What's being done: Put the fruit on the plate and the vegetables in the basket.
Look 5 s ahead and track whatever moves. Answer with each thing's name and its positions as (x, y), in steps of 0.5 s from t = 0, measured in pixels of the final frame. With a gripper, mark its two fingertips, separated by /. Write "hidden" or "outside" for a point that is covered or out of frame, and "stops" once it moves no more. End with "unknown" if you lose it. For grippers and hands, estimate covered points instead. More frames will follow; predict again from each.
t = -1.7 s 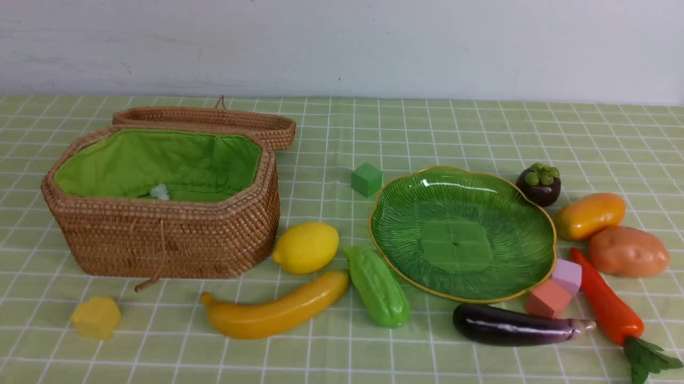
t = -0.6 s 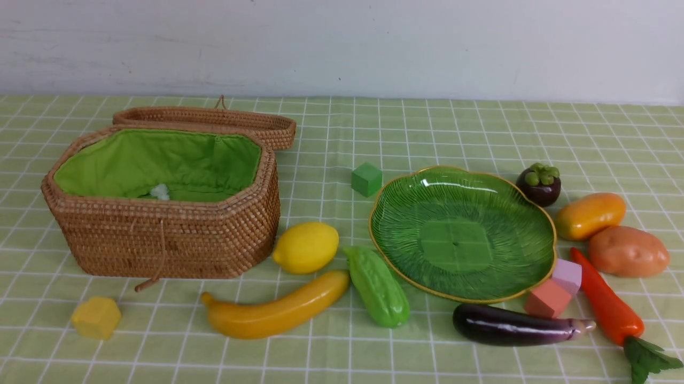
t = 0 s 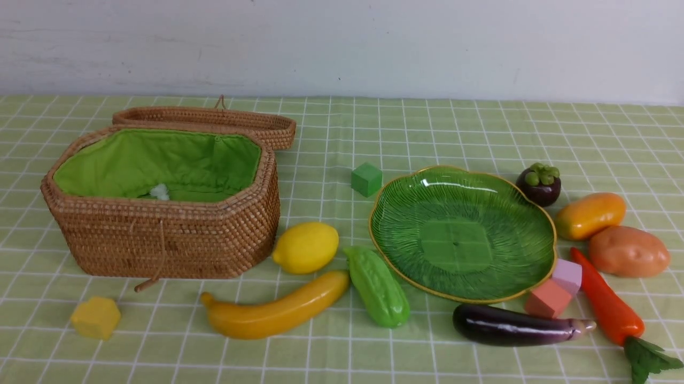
yellow banana: (277, 310) (277, 310) (277, 310) (277, 310) (277, 310) (277, 310) (269, 311) (268, 304) (330, 253) (468, 183) (494, 209)
green cucumber: (378, 287) (378, 287) (378, 287) (378, 287) (378, 287) (378, 287) (371, 289) (363, 292) (356, 293) stops
robot's left gripper: outside (19, 264)/(19, 264) (108, 282)/(108, 282) (197, 315)/(197, 315) (249, 314)/(249, 314) (268, 294)/(284, 329) (273, 304)/(281, 332) (253, 306)/(261, 333) (322, 248)/(339, 273) (469, 184)/(492, 200) (469, 195)/(505, 220)

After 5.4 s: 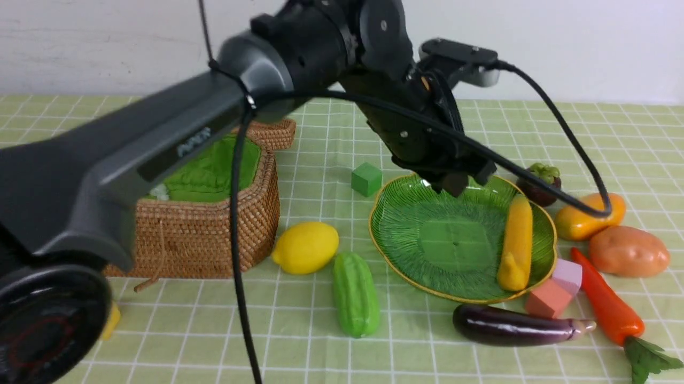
green cucumber: (356, 293) (356, 293) (356, 293) (358, 290) (342, 287) (334, 280) (306, 242) (246, 189) (186, 137) (160, 118) (156, 122)
robot's left gripper: (447, 181)/(461, 188) (380, 141)/(380, 141) (348, 282)/(357, 285) (345, 291)/(394, 307) (336, 298)/(372, 309) (321, 295)/(360, 308) (315, 251)/(357, 270) (262, 179)/(295, 213) (169, 107)/(192, 142) (132, 130)/(149, 164) (132, 129)/(149, 162)

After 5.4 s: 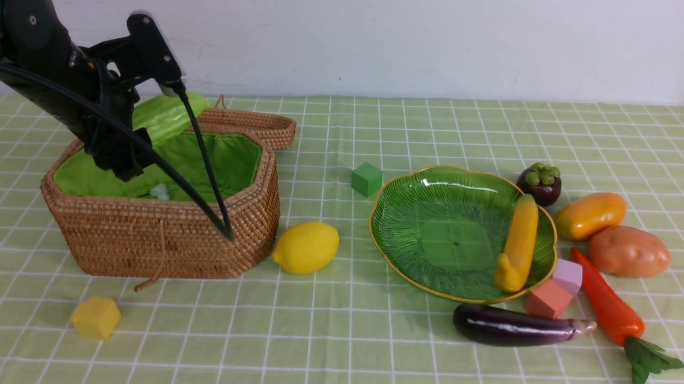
green cucumber: (153, 125) (154, 121) (168, 198) (187, 206) hidden hidden hidden hidden hidden hidden (187, 206)
yellow lemon: (306, 247) (306, 247) (306, 247) (306, 247) (306, 247) (309, 246) (358, 223) (407, 200) (425, 205) (435, 216) (445, 228)
robot's left gripper: (132, 129)/(150, 163) (134, 126)/(153, 161) (144, 121)/(177, 148) (331, 222)/(333, 224) (314, 210)/(343, 249) (310, 224)/(334, 259) (296, 218)/(323, 251) (395, 172)/(429, 203) (430, 181)/(468, 207) (429, 172)/(469, 196) (417, 59)/(417, 59)

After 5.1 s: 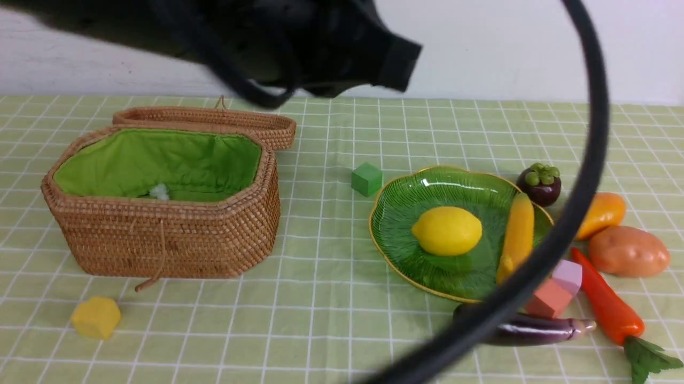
purple eggplant: (518, 326) (518, 326) (518, 326) (519, 328) (519, 334) (516, 353) (512, 358) (512, 359) (519, 314) (398, 191) (232, 115)
robot's left gripper: (388, 73)/(388, 73) (178, 253)/(178, 253) (60, 274)/(60, 274) (58, 274)/(58, 274) (59, 275)/(59, 275) (59, 275)/(59, 275) (59, 279)/(59, 279) (61, 294)/(61, 295) (59, 298)/(60, 300) outside outside
robot's right gripper: outside (653, 259)/(660, 254) (538, 317)/(547, 296) (512, 347)/(522, 309) (504, 357)/(513, 320) (492, 373)/(503, 337) (488, 383)/(497, 355) outside/(501, 363) (499, 345)/(520, 320) (379, 171)/(406, 159) (168, 111)/(194, 90)

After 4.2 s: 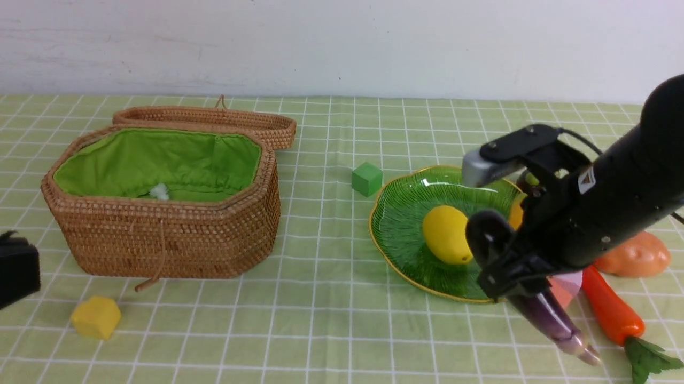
purple eggplant: (524, 284) (314, 129) (177, 106) (161, 142) (145, 179) (133, 194) (124, 195) (115, 195) stops
carrot with green leaves: (618, 315) (618, 315) hidden hidden (618, 315) (618, 315) (618, 315) (619, 316) (533, 252) (391, 147) (286, 128)
robot's left gripper: (32, 262)/(33, 263) outside outside outside outside (20, 282)/(23, 286) (25, 289)/(29, 294) (28, 294)/(32, 300) (27, 302)/(33, 310) outside/(6, 271) outside
robot's right gripper: (485, 290)/(512, 271) (279, 135)/(305, 119) (150, 108)/(177, 88) (139, 127)/(183, 95) (220, 124)/(235, 109) (495, 92)/(495, 92) (631, 313)/(662, 313) (581, 322)/(621, 320) (617, 331)/(654, 334) (437, 153)/(468, 143) (184, 110)/(212, 91)

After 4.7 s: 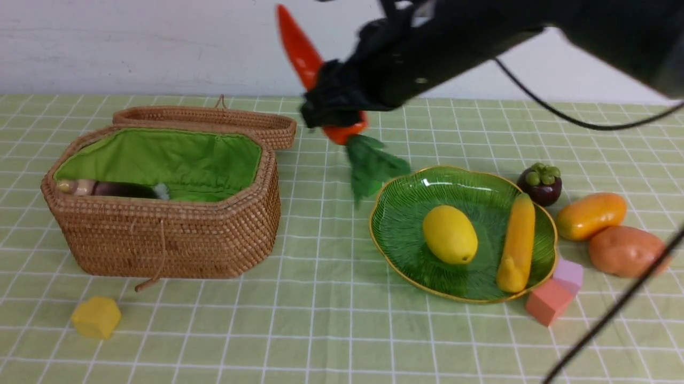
carrot with green leaves: (333, 105) (255, 144) (176, 183) stops
brown potato: (628, 252) (628, 252) (628, 252) (628, 252) (628, 252) (628, 252) (627, 249) (535, 202) (443, 156) (344, 128) (240, 113)
orange mango: (590, 215) (590, 215) (590, 215) (590, 215) (590, 215) (590, 215) (586, 212) (594, 220) (603, 227) hidden hidden
robot's left gripper: outside outside outside (36, 303)/(42, 312) (47, 317)/(52, 328) (46, 321)/(52, 333) (46, 324)/(52, 337) (45, 328)/(51, 342) (18, 294)/(26, 303) outside outside
robot's right gripper: (304, 114)/(334, 100) (154, 123)/(187, 99) (198, 115)/(227, 86) (450, 62)/(450, 62) (673, 231)/outside (617, 251)/(648, 219) (600, 264)/(627, 235) (604, 269)/(654, 264) (486, 179)/(541, 170) (197, 104)/(250, 81) (147, 112)/(195, 86)

